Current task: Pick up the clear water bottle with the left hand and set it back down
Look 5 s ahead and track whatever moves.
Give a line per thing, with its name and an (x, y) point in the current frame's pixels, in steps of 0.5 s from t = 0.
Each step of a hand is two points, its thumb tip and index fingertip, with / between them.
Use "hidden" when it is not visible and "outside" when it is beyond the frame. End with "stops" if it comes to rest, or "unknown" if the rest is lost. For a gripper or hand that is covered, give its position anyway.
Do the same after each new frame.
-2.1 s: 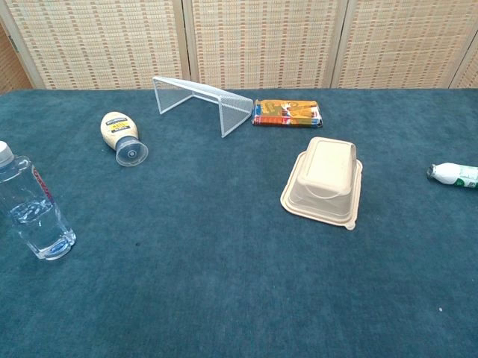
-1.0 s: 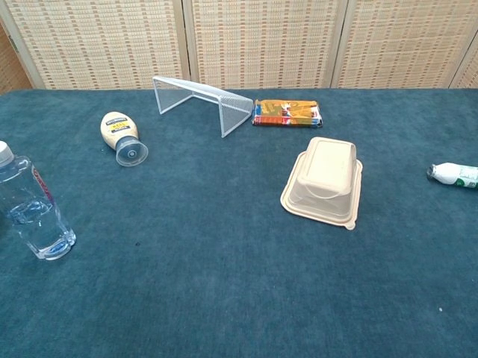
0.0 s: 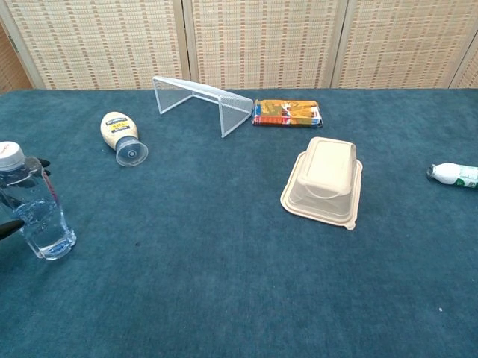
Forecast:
clear water bottle: (34, 203) (62, 198) (43, 179) (9, 106) (24, 92) (8, 95) (7, 95) (30, 100) (11, 91) (24, 96) (22, 121)
left hand: (24, 222)/(50, 163) (69, 211)/(73, 164) (58, 174)/(66, 147) (22, 125)/(24, 79) (19, 73)/(30, 52) (14, 93)/(18, 66) (11, 112)/(13, 75) (30, 80)/(40, 62) (21, 84)/(25, 60) (35, 90)/(41, 66) (35, 114)/(39, 92)

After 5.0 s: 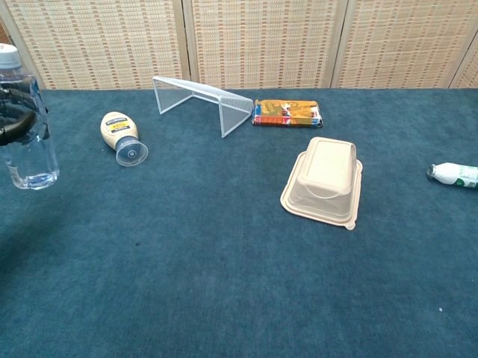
clear water bottle: (22, 121) (31, 145) (36, 158) (42, 168) (41, 166) (45, 169) (40, 160) (46, 159) (36, 163) (38, 164) (40, 165)
left hand: (35, 114)/(39, 92) (46, 140)/(47, 118) (50, 153)/(50, 133) (56, 165)/(57, 142) (57, 169)/(56, 128) (58, 174)/(56, 126) (50, 167)/(51, 116) (52, 160)/(47, 110) (37, 142)/(31, 95) (29, 138)/(32, 83) outside

